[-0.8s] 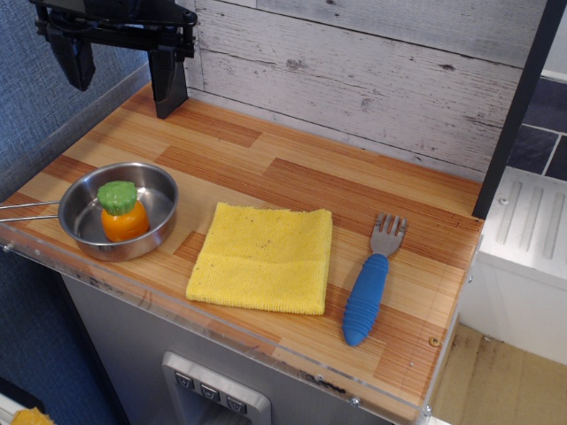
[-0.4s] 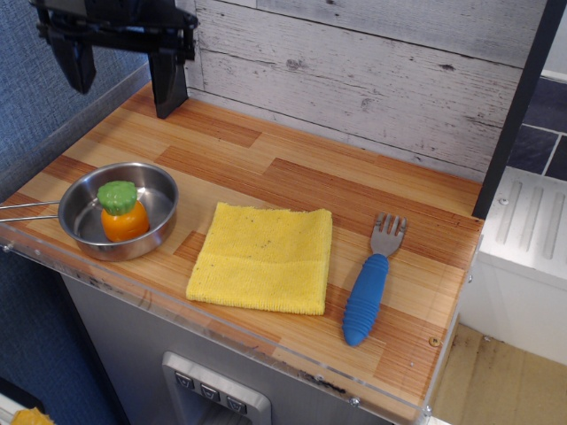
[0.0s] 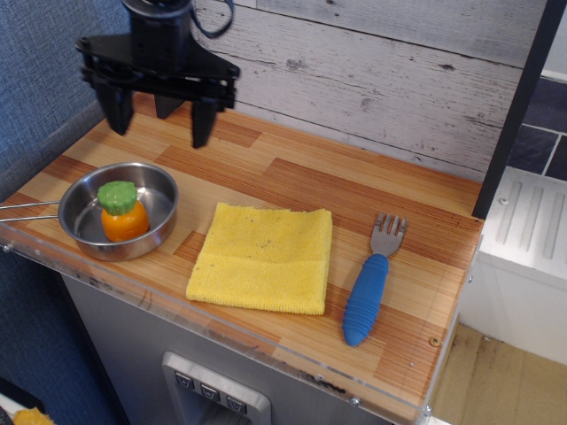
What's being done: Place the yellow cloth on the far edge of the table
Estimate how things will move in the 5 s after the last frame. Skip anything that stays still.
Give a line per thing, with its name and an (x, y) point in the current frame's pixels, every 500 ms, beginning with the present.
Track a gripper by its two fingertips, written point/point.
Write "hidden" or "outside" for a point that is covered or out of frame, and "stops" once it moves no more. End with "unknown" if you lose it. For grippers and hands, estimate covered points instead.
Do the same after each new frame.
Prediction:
yellow cloth: (265, 259) (265, 259) (265, 259) (267, 257) (265, 243) (256, 199) (249, 159) (235, 138) (225, 126) stops
black robot gripper: (120, 134)/(198, 147) (155, 189)/(231, 202) (190, 243)/(263, 258) (216, 269)/(284, 284) (220, 261)/(284, 274) (213, 216)/(274, 224) (211, 174)/(268, 179) (198, 151)/(252, 156) (188, 135)/(242, 139) (182, 107)/(240, 112) (157, 42)/(221, 48)

